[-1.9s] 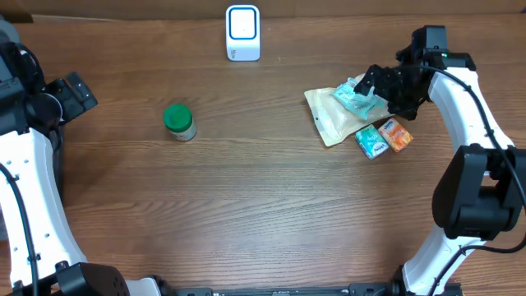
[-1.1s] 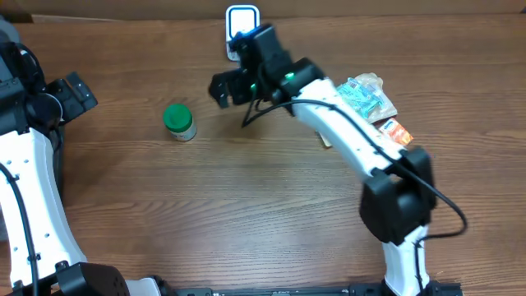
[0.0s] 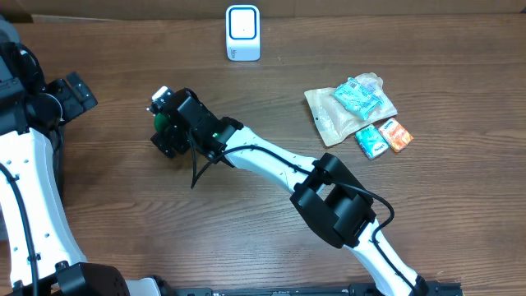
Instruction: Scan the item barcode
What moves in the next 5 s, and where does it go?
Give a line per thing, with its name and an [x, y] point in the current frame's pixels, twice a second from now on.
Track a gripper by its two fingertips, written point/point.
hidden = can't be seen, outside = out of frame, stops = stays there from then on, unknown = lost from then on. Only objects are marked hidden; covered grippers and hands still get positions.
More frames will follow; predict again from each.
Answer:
white jar with green lid: [171, 127] [173, 123] [198, 127] [223, 131] [243, 135] [244, 139] [244, 141] [242, 141] [238, 141] [226, 136] [251, 96]
robot's right gripper: [160, 138]/[185, 111] [169, 128]/[185, 112] [209, 140]/[221, 121] [248, 144]/[249, 122] [244, 143]/[243, 121] [237, 140]/[252, 114] [232, 121]/[270, 120] [229, 134]/[260, 133] [235, 142]/[259, 139] [220, 134]/[238, 127] [261, 78]/[265, 66]

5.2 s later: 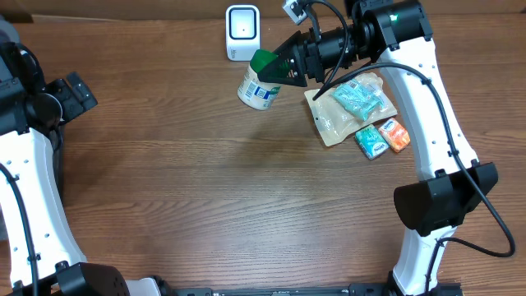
white jar with green lid: [261, 80] [243, 54] hidden [245, 12] [245, 14] [256, 27] [289, 89] [320, 149] [340, 141] [350, 138] [351, 137]
robot's right gripper: [263, 76]/[266, 65] [236, 52]/[254, 37] [241, 7]/outside [241, 16]/outside [240, 23]/[248, 2] [243, 19]/outside [281, 119]/[298, 106] [323, 138]/[340, 133] [337, 106]/[371, 98] [355, 92]/[397, 73] [389, 145]/[443, 120]

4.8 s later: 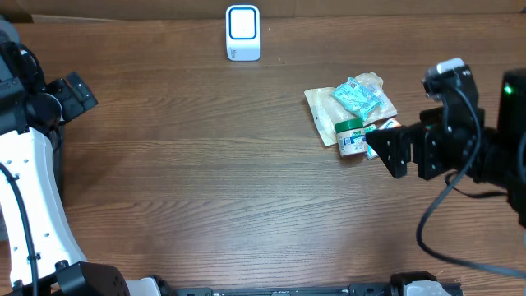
robot's left gripper: [42, 120]/[84, 94] [42, 120]/[83, 94] [42, 120]/[84, 94] [42, 120]/[84, 94] [42, 120]/[84, 94] [47, 116]/[90, 92] [87, 144]/[135, 129] [114, 172]/[158, 162] [119, 180]/[161, 170] stops
robot's right gripper: [372, 139]/[419, 117] [413, 121]/[481, 97] [368, 157]/[419, 138] [353, 179]/[395, 159] stops

